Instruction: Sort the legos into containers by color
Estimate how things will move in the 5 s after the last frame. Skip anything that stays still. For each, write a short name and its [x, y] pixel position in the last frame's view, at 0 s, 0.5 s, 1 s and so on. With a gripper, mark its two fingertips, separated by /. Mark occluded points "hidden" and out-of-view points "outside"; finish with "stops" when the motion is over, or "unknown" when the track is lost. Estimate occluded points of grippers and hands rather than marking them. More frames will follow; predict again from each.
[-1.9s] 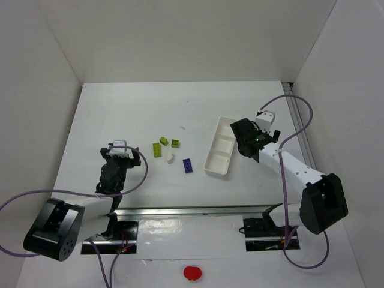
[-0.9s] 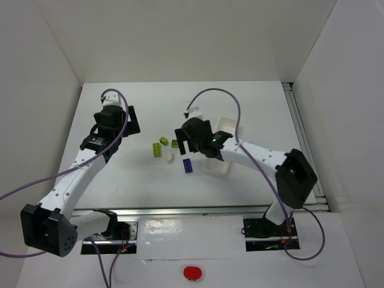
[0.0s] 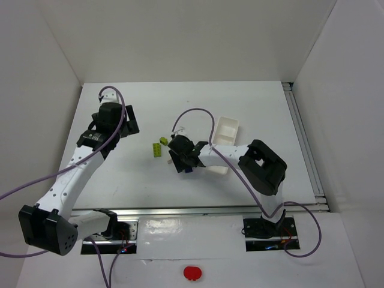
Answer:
dark blue lego brick: [187, 166] [186, 162] [213, 135] [227, 124] hidden [226, 130] [226, 130] [226, 130] [226, 130] [226, 130] hidden
robot's left gripper: [112, 129]/[133, 124] [109, 127]/[131, 121] [109, 123]/[131, 117] [112, 123]/[133, 118] [110, 124]/[132, 119] [106, 124]/[128, 119] [105, 125]/[127, 119] [105, 125]/[127, 120] [106, 127]/[128, 122] stops
robot's right gripper: [180, 168]/[191, 163] [181, 162]/[188, 159] [212, 121]/[218, 122] [225, 119]/[231, 120] [214, 118]/[229, 119] [173, 141]/[189, 136] [167, 144]/[180, 141] [170, 140]/[177, 138] [168, 139]/[182, 135] [173, 144]/[178, 142] [195, 130]/[202, 129]

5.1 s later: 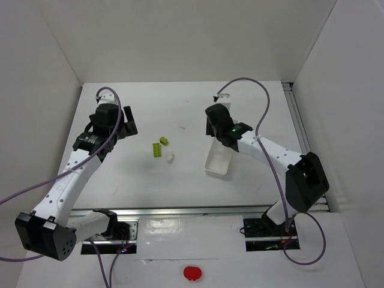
small lime green lego brick: [163, 141] [163, 141] hidden hidden hidden hidden hidden hidden [218, 141] [218, 141] hidden
robot's left gripper: [111, 130]/[132, 125] [112, 131]/[133, 126] [108, 133]/[130, 127] [107, 135]/[128, 129] [108, 135]/[130, 130] [113, 135]/[134, 131] [115, 135]/[136, 131] [114, 134]/[135, 129] [107, 134]/[128, 127] [104, 134]/[125, 126] [108, 135]/[129, 128]
robot's right gripper: [210, 127]/[217, 127] [214, 136]/[228, 137] [166, 140]/[182, 134] [161, 147]/[172, 142] [163, 142]/[167, 140] [206, 127]/[211, 127] [214, 133]/[223, 135] [200, 131]/[212, 131] [151, 157]/[165, 149] [152, 152]/[158, 150] [196, 129]/[203, 128]

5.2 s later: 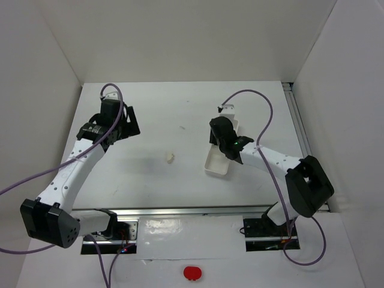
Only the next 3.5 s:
white lego piece: [170, 158] [170, 158] [170, 158] [170, 157] [179, 150] hidden hidden [218, 164]
robot's left gripper: [116, 134]/[136, 129] [148, 148]/[165, 148] [160, 159]/[177, 161] [167, 154]/[173, 155] [176, 148]/[180, 148] [215, 147]/[219, 149] [213, 147]/[228, 154] [157, 120]/[176, 123]
robot's right gripper: [213, 133]/[220, 134] [219, 141]/[229, 141] [221, 132]/[233, 133] [228, 124]/[242, 127] [234, 123]/[248, 126] [258, 120]/[272, 126] [263, 125]/[283, 136] [261, 134]/[280, 145]

